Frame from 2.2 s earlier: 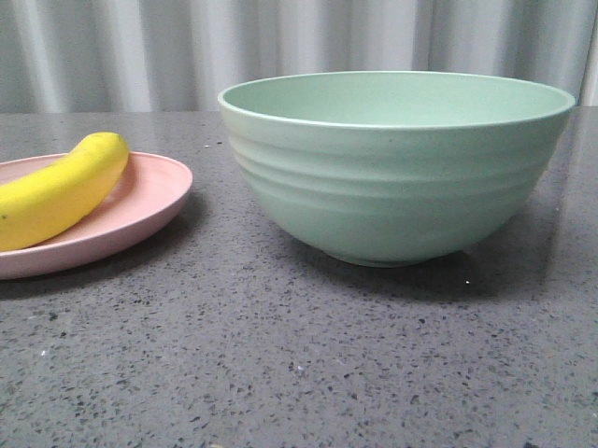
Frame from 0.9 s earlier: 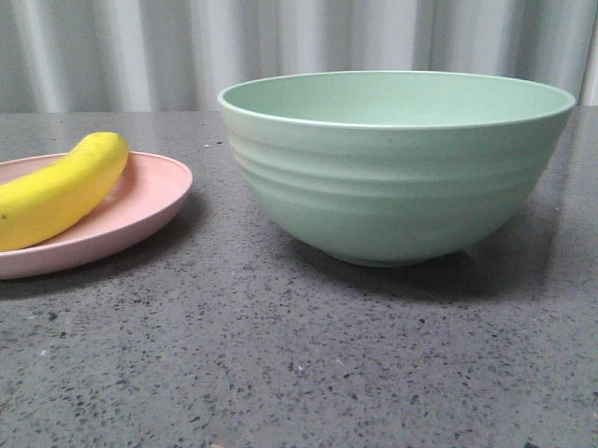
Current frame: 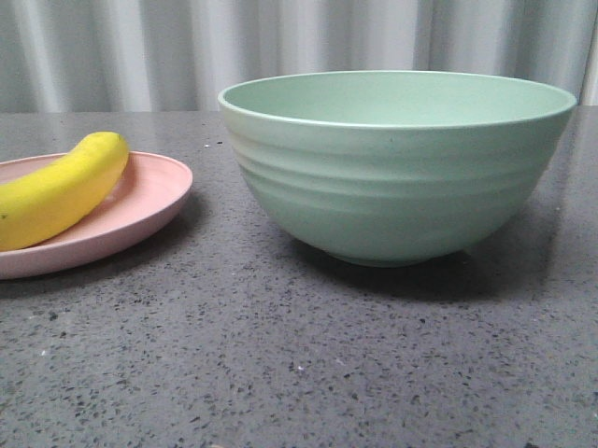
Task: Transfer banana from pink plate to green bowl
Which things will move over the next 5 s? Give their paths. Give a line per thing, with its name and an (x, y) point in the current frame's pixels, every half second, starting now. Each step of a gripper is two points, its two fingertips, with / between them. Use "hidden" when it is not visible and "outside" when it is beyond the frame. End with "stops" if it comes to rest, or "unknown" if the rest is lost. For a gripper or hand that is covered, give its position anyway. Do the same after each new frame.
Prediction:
yellow banana: (49, 196) (45, 196) (42, 196) (44, 180) (68, 100) (92, 21) (237, 56) (243, 54) (256, 82) (272, 40) (321, 21)
left gripper: outside outside outside (65, 198)/(23, 175) (116, 103)/(72, 89) (168, 8)/(121, 4) (323, 42)/(269, 39) (333, 37)/(278, 35) (339, 31)/(266, 49) outside outside
right gripper: outside outside outside outside outside outside outside (385, 34)/(574, 15) (388, 38)/(560, 33) outside outside

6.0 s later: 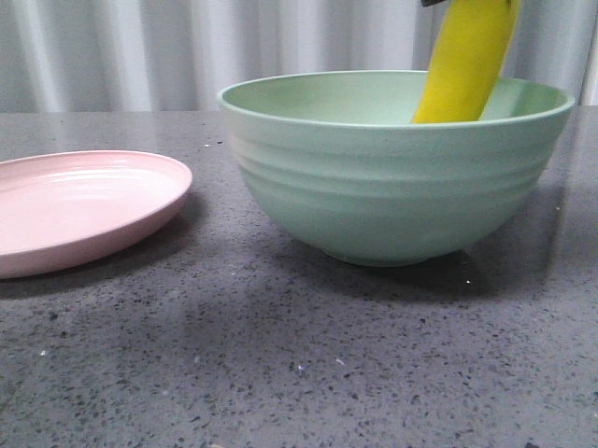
yellow banana: (463, 78) (479, 104) (488, 119) stops

